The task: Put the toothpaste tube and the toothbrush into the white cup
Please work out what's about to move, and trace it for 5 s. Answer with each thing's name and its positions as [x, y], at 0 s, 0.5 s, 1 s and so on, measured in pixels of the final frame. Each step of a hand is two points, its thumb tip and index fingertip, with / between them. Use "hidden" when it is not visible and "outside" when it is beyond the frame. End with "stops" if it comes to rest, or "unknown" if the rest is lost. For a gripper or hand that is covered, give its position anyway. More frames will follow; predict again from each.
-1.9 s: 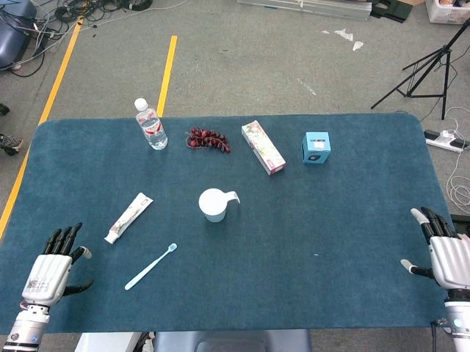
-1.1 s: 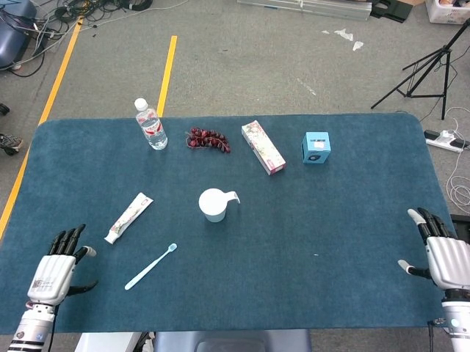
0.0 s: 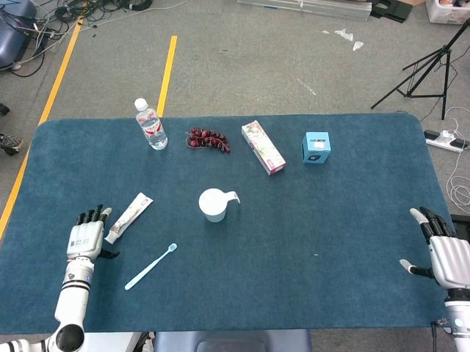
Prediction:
left robot hand: [119, 253]/[110, 210] [119, 243]/[110, 200] [120, 243]/[111, 199] [116, 242]/[108, 198] [112, 240]/[104, 196] [108, 235]/[99, 192] [107, 229]/[97, 186] [114, 230]/[103, 186] [125, 229]/[113, 192] [120, 231]/[109, 208] [118, 230]/[109, 213]

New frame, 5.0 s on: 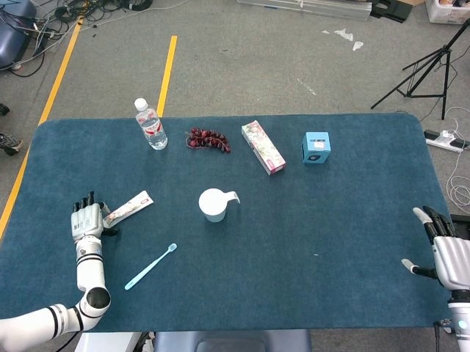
white toothpaste tube: [127, 210] [127, 210] [128, 209] [129, 209] [131, 208] [132, 206] [130, 206] [133, 205] [140, 192] [151, 182] [173, 183]
left robot hand: [118, 230]/[109, 213] [118, 227]/[111, 215] [119, 224]/[112, 216] [120, 223]/[112, 216] [120, 221]/[113, 214] [125, 215]/[118, 208] [131, 212]/[123, 202] [135, 209]/[129, 198] [143, 195]/[136, 183] [154, 184]/[146, 172] [177, 186]/[170, 172]

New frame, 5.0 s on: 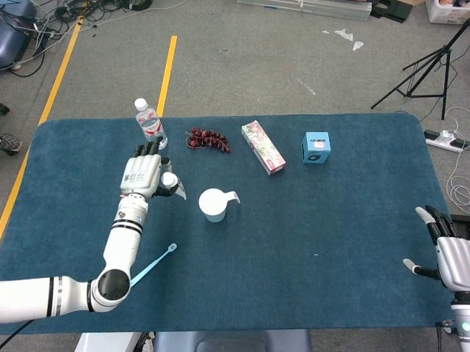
white toothpaste tube: [173, 183] [180, 181] [193, 182] [196, 180] [210, 186] [216, 191] [213, 194] [209, 196] [205, 199] [203, 201] [206, 204]
left robot hand: [177, 186]/[170, 172] [185, 183]/[178, 169] [198, 184]/[190, 168] [201, 181]/[194, 165] [215, 186]/[208, 169] [221, 192]/[214, 175] [217, 194]/[210, 177] [212, 195]/[206, 179] [207, 199]/[201, 183] [204, 202]/[197, 187] [208, 205]/[202, 190]

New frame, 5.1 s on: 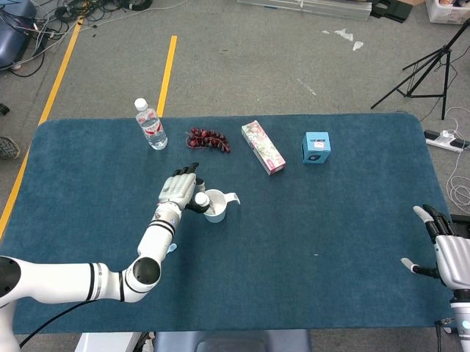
left robot hand: [209, 205]/[203, 191] [212, 205]/[208, 190] [206, 199]/[209, 185] [207, 196]/[209, 167] [209, 210]/[208, 166] [201, 212]/[201, 164] [174, 220]/[175, 169] [153, 237]/[156, 186] [144, 254]/[147, 203] [146, 265]/[147, 214] [150, 269]/[149, 227]
right robot hand: [402, 259]/[414, 207] [403, 259]/[415, 207] [401, 260]/[413, 208] [401, 260]/[413, 208] [399, 260]/[411, 208] [399, 260]/[411, 208] [399, 260]/[410, 208] [398, 260]/[408, 209] stops

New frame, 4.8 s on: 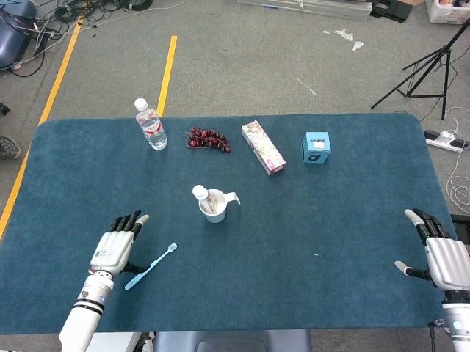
left robot hand: [150, 266]/[148, 217] [151, 272]/[150, 243] [152, 279]/[148, 232] [151, 282]/[147, 237] [147, 282]/[143, 236] [144, 280]/[139, 236] [144, 280]/[139, 235] [142, 278]/[137, 233] [139, 273]/[133, 228] [145, 275]/[140, 245] [150, 276]/[146, 253]

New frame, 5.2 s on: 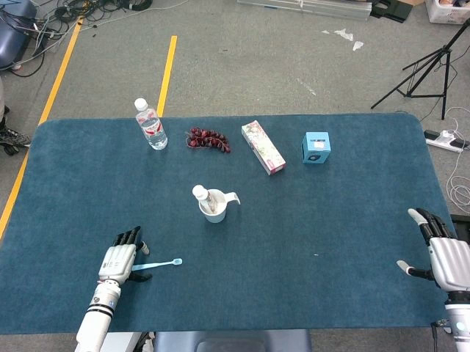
light blue toothbrush: [148, 265] [148, 265] [148, 265] [148, 265] [148, 265] [148, 265] [148, 266] [149, 267] [151, 261] [159, 238] [168, 221]
left robot hand: [151, 276]/[148, 253] [152, 274]/[149, 256] [151, 271]/[149, 259] [151, 271]/[148, 260] [151, 271]/[146, 263] [151, 270]/[146, 264] [151, 271]/[145, 265] [151, 271]/[146, 265] [153, 265]/[148, 259] [162, 242]/[156, 236] [173, 225]/[166, 219]

